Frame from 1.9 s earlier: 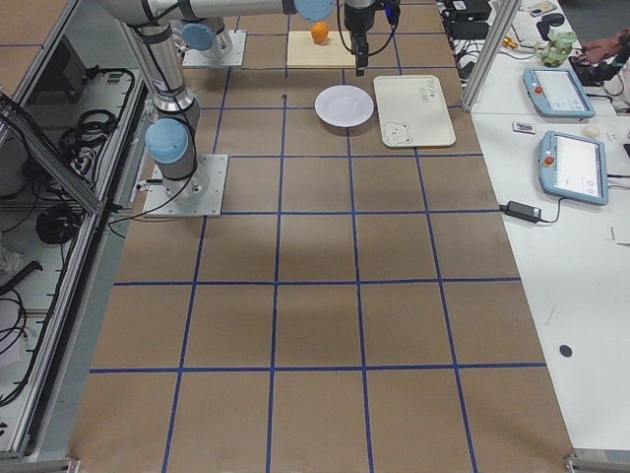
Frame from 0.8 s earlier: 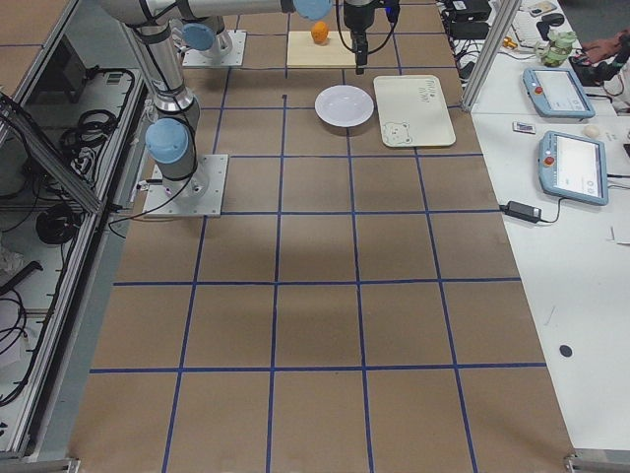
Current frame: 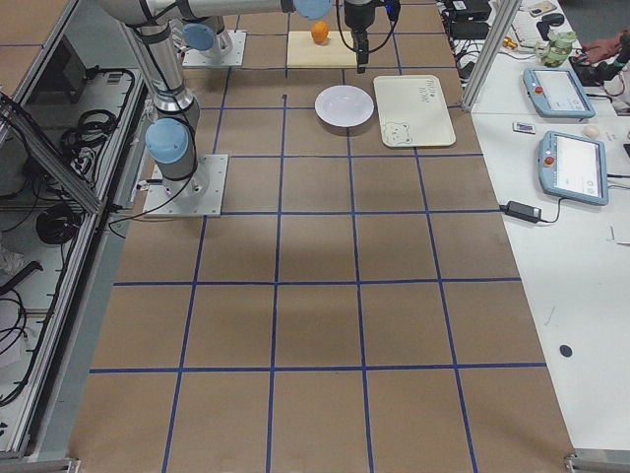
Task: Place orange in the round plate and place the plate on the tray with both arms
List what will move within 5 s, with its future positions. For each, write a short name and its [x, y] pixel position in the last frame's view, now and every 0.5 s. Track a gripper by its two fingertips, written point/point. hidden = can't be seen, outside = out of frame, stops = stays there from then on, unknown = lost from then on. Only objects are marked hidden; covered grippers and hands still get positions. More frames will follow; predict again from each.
orange: [319, 33] [319, 33] [319, 33] [319, 33] [319, 33] [325, 34] [330, 36] [335, 50] [338, 72] [340, 89] [342, 102]
left gripper: outside outside [323, 29]/[321, 20] [320, 33]/[320, 24] [318, 39]/[320, 29] [324, 40]/[326, 30] [330, 42]/[331, 31] [336, 55]/[334, 45] [340, 76]/[337, 67] [343, 93]/[337, 84] [346, 106]/[337, 97]

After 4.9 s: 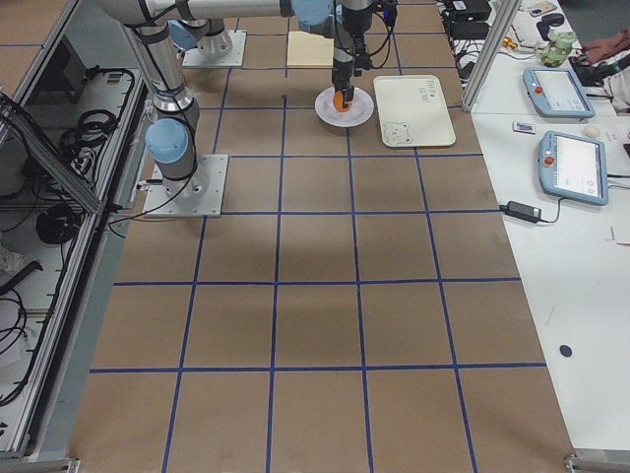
left gripper: [345, 105]/[338, 97] [347, 107]/[336, 97] [348, 96]/[337, 86] [344, 72]/[335, 61] [337, 41]/[330, 30] [334, 21]/[329, 12] [333, 11]/[330, 4] outside outside outside outside
right gripper: [357, 77]/[356, 69] [358, 80]/[357, 72] [357, 88]/[356, 80] [351, 104]/[350, 94] [342, 122]/[342, 112] [338, 132]/[338, 122] [335, 135]/[336, 125] [334, 132]/[335, 123] [334, 129]/[335, 123] [336, 127]/[337, 121] [343, 123]/[344, 117]

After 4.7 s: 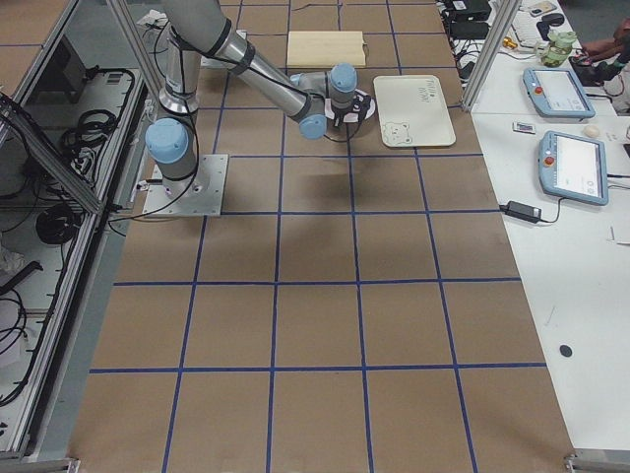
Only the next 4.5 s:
orange: hidden hidden [368, 87] hidden hidden hidden hidden hidden [407, 101] [407, 101]
white round plate: [346, 103] [360, 97] [373, 91] [387, 92] [401, 96] [415, 99] stops
right gripper: [337, 126]/[338, 120] [349, 119]/[350, 114] [361, 113]/[362, 107] [375, 115]/[376, 109] [389, 120]/[391, 114] [403, 125]/[405, 118] [391, 107]/[392, 100] [378, 89]/[378, 82] [367, 74]/[366, 66] [359, 70]/[358, 62]

